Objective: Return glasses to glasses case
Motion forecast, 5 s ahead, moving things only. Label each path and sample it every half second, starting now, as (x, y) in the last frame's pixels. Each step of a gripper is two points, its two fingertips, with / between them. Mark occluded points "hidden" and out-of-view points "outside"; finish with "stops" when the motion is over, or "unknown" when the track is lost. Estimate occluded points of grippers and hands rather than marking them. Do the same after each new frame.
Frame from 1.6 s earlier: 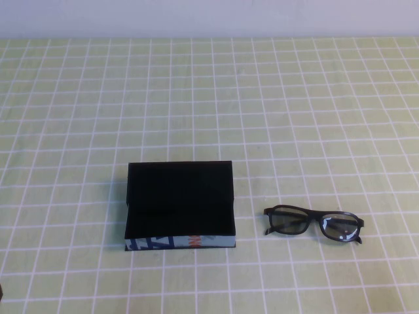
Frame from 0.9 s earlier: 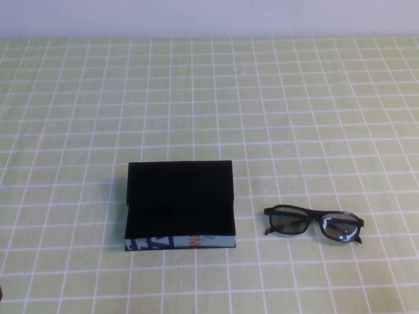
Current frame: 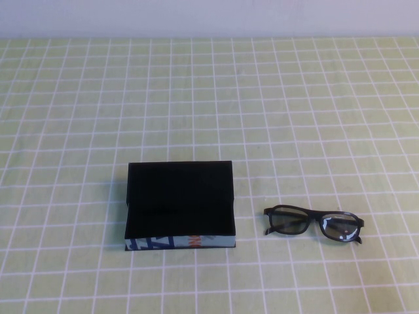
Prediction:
black-framed glasses: (314, 224) (314, 224) (314, 224) (314, 224) (314, 224) (314, 224) (314, 220) (315, 211) (316, 202) (267, 141) (198, 178)
robot's right gripper: outside outside outside outside outside (335, 196)/(338, 191) (312, 215)/(320, 200) (313, 218)/(316, 212) (312, 200)/(313, 199) (268, 140)/(269, 139) (191, 178)/(191, 177)

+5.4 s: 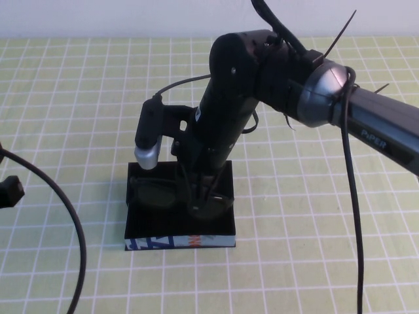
black-framed glasses: (181, 198) (180, 212) (181, 216) (181, 220) (181, 221) (181, 220) (181, 220) (181, 220) hidden hidden hidden
black glasses case: (180, 205) (180, 205) (180, 205) (180, 205) (180, 205) (181, 204) (181, 203) (181, 205) (179, 222) stops
robot's left gripper: outside outside outside (120, 235)/(120, 236) (160, 247)/(160, 248) (159, 248)/(159, 248) (158, 244)/(158, 244) (158, 243)/(158, 243) (158, 264)/(158, 264) (82, 226)/(82, 226) outside
robot's right gripper: (182, 194)/(182, 194) (182, 209)/(182, 208) (186, 208)/(187, 198) (214, 122)/(214, 122) (250, 134)/(250, 134) (230, 158)/(230, 158) (207, 163)/(208, 163) (183, 169)/(183, 169) (171, 197)/(171, 197) (177, 200)/(177, 200) (269, 56)/(269, 56)

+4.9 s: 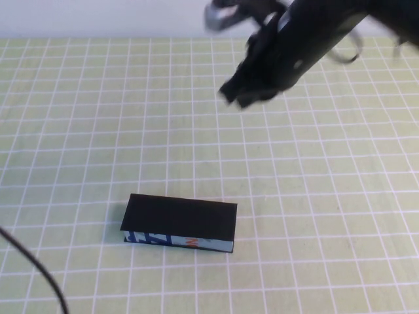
robot's left gripper: outside outside outside outside outside (0, 283)/(0, 283) (6, 294)/(6, 294) stops
robot's right gripper: (242, 98)/(242, 98) outside outside outside outside outside outside outside outside outside outside

